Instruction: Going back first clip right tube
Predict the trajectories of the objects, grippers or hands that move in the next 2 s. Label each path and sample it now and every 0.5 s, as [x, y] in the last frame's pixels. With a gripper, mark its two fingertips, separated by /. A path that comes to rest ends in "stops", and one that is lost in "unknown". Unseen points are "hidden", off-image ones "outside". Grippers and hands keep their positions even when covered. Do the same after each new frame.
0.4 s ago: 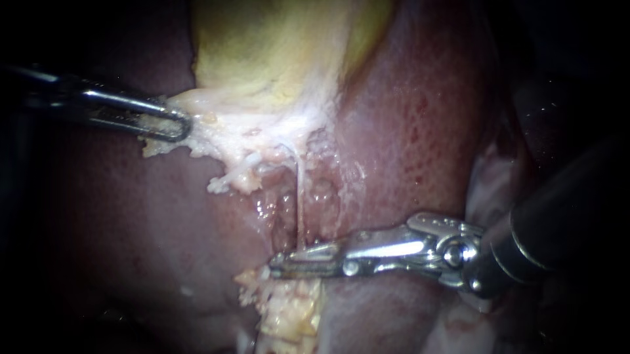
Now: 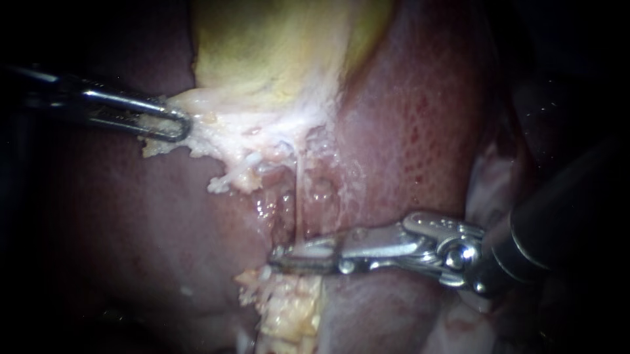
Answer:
white surgical clip: [294, 260] [304, 235] [308, 237] [312, 238] [314, 239]
left gripper: [189, 125]/[185, 134] [189, 125]/[185, 134] [199, 129]/[195, 138] [209, 132]/[205, 141] [216, 135]/[211, 144]
right gripper: [272, 254]/[269, 265] [290, 206]/[282, 251] [330, 194]/[325, 245] [369, 182]/[369, 240] [393, 175]/[395, 237]

